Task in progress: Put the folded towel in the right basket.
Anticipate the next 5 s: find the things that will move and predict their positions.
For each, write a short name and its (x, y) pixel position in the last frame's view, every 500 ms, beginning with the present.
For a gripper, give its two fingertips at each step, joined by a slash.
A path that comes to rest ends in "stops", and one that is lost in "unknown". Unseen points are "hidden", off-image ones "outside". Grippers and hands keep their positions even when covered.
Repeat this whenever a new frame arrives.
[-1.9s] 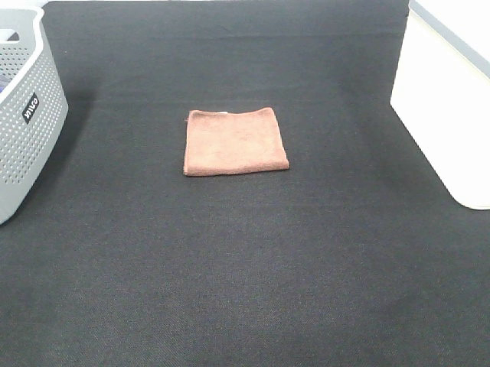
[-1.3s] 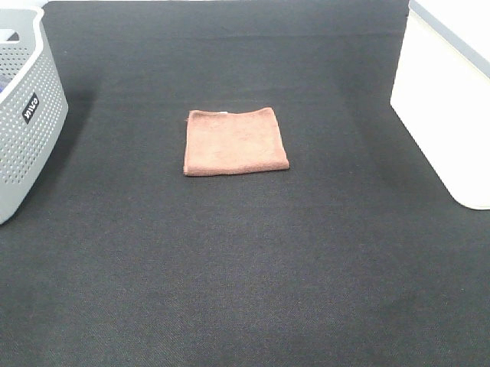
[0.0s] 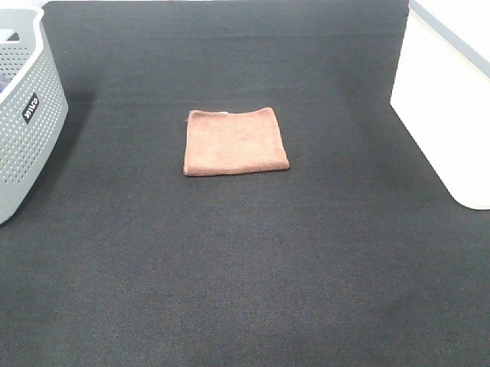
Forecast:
black robot gripper: outside outside outside outside outside outside outside outside (280, 76)/(323, 83) (254, 109)/(293, 121) (252, 126)/(286, 136)

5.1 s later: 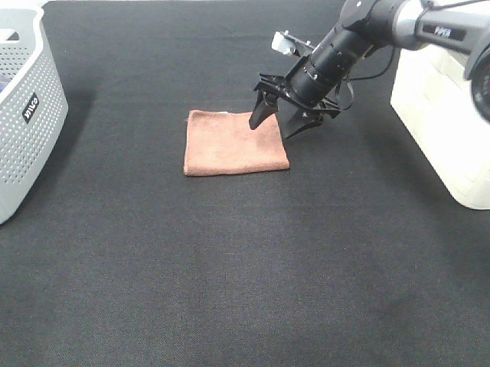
folded orange towel: (234, 142) (234, 142) (234, 142) (236, 135) (276, 64) (349, 16) (443, 7) hidden hidden hidden hidden
black robot gripper: (252, 128)/(286, 138) (259, 136)/(290, 145) (256, 142)/(282, 143) (261, 135)/(272, 133) outside outside outside outside outside outside outside

